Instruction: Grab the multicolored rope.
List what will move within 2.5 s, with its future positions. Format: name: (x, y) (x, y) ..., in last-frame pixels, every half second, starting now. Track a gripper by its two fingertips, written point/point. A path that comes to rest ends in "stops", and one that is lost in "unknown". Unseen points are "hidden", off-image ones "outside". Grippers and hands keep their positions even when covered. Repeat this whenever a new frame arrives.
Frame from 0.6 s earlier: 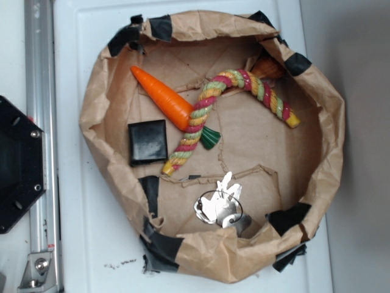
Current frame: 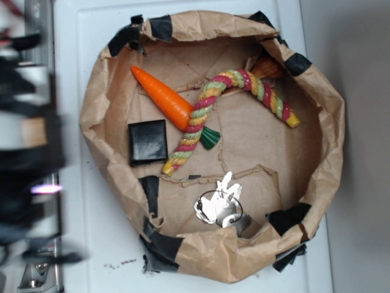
multicolored twisted rope: (217, 87) (217, 87) (217, 87) (217, 87) (218, 88) (230, 107)
robot's right gripper: (27, 98)/(34, 195) (196, 69)/(210, 135) (184, 41)/(224, 89) (188, 49)/(226, 87) (210, 68)/(232, 94) (240, 73)/(243, 102)

